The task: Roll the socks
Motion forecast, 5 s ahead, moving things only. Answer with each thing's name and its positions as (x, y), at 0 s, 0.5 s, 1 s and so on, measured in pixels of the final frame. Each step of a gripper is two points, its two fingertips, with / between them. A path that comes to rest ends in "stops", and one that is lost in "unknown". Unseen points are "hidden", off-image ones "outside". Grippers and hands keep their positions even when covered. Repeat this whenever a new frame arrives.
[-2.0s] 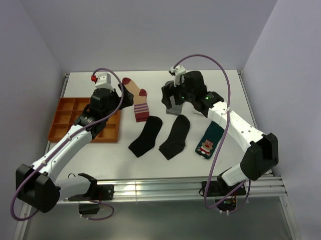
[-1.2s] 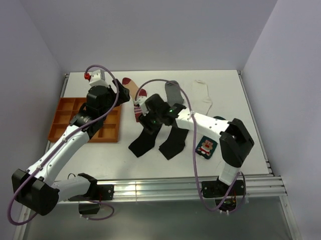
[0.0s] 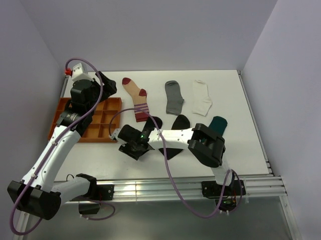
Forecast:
black sock: (146, 137) (149, 137) (155, 135) (157, 134) (159, 132) (159, 131) (159, 129) (160, 128) stops
robot's left gripper: (100, 89)/(114, 82) (103, 94)/(116, 87) (122, 105)/(129, 103) (139, 121)/(143, 121) (154, 131)/(158, 132) (156, 136)/(161, 138) (156, 140)/(161, 142) (156, 141)/(160, 142) (157, 140)/(158, 140) stops
robot's right gripper: (133, 157)/(136, 151) (137, 153)/(137, 152) (153, 148)/(153, 148) (156, 149)/(156, 149) (159, 146)/(159, 146) (161, 145)/(161, 145) (162, 143)/(163, 143) (163, 142)/(163, 142) (164, 142)/(164, 142) (164, 137)/(167, 137) (176, 136)/(177, 136)

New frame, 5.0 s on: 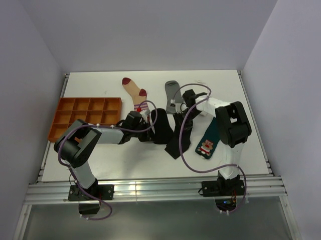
black sock: (161, 127) (161, 127) (161, 128) (160, 130) (160, 131) (160, 133) (160, 133) (160, 134) (160, 134) (162, 134) (163, 135)
black sock: (181, 136) (188, 134) (201, 131) stops
green sock with bear motif: (212, 137) (212, 137) (219, 137) stops
robot's left gripper: (157, 139)/(157, 139) (157, 140)/(157, 140) (155, 141)/(155, 141) (154, 143)/(154, 143) (155, 144)/(155, 144) (156, 146)/(156, 146) (156, 147)/(156, 147) (155, 147)/(155, 147) (154, 148)/(155, 147) (151, 146)/(154, 145) (148, 136)/(154, 134)
robot's right gripper: (176, 136)/(177, 136) (187, 135)/(187, 135) (198, 131)/(200, 131) (177, 125)/(179, 123) (168, 140)/(169, 135) (163, 152)/(163, 145) (160, 151)/(159, 145) (162, 152)/(161, 146) (161, 149)/(160, 148) (163, 150)/(164, 149) (165, 149)/(166, 149)

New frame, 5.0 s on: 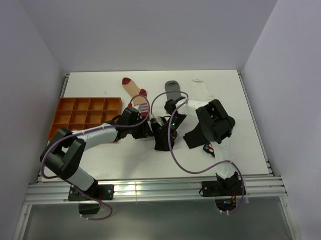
black sock: (163, 134) (164, 135) (164, 135) (165, 136) (165, 137) (164, 139) (160, 141) (159, 142) (160, 143) (162, 143) (164, 143)
robot's left gripper: (148, 136)/(153, 135) (160, 138)/(164, 139) (162, 144)/(166, 146) (163, 146)/(167, 148) (166, 147)/(166, 147) (164, 149)/(164, 149) (160, 151)/(160, 151) (159, 155)/(159, 155) (158, 156)/(158, 156) (156, 156)/(158, 155) (153, 146)/(155, 145)
robot's right gripper: (165, 149)/(165, 149) (166, 149)/(167, 149) (167, 149)/(168, 149) (169, 147)/(169, 147) (170, 147)/(171, 147) (174, 133)/(176, 131) (175, 142)/(176, 137) (169, 154)/(168, 146) (166, 160)/(164, 153) (164, 156)/(163, 154) (170, 156)/(170, 155)

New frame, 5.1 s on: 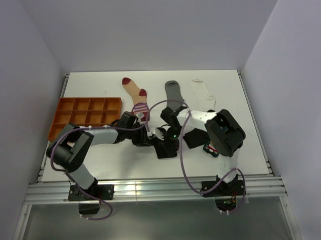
robot's left gripper: (150, 145)/(153, 144) (153, 146)/(158, 146) (158, 146)/(166, 149) (163, 149)/(166, 150) (168, 152)/(168, 152) (165, 154)/(165, 154) (163, 156)/(164, 155) (163, 157)/(163, 157) (163, 157)/(163, 157) (162, 157)/(163, 157) (159, 150)/(161, 149)
robot's right gripper: (170, 156)/(169, 155) (168, 154)/(168, 153) (168, 153)/(168, 153) (168, 153)/(168, 152) (170, 149)/(171, 148) (177, 141)/(178, 138) (174, 158)/(173, 149) (170, 161)/(168, 150) (168, 164)/(165, 157) (166, 159)/(165, 157) (166, 159)/(165, 158)

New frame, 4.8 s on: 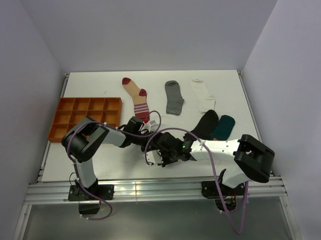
robot's left gripper: (161, 154)/(162, 154) (160, 146)/(161, 146) (164, 143)/(164, 143) (165, 143)/(166, 142) (162, 140)/(167, 138) (160, 137)/(165, 136) (160, 135)/(160, 135) (160, 126)/(160, 126) (150, 130)/(150, 130) (154, 144)/(155, 144) (161, 149)/(166, 152)

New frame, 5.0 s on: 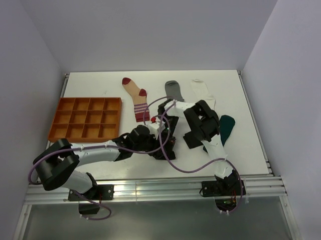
robot's left gripper: (161, 148)/(167, 152) (161, 151)/(166, 156) (164, 153)/(166, 155) (167, 154)/(167, 154) (168, 155)/(168, 155) (168, 155)/(168, 155) (169, 154)/(169, 154) (168, 153)/(168, 153) stops
robot's right gripper: (168, 157)/(168, 157) (167, 157)/(167, 156) (167, 155)/(168, 155) (166, 146)/(167, 146) (163, 143)/(164, 143) (169, 140)/(170, 140) (170, 139)/(171, 139) (171, 137)/(172, 136) (179, 128)/(182, 124) (176, 154)/(176, 144) (171, 158)/(170, 147)

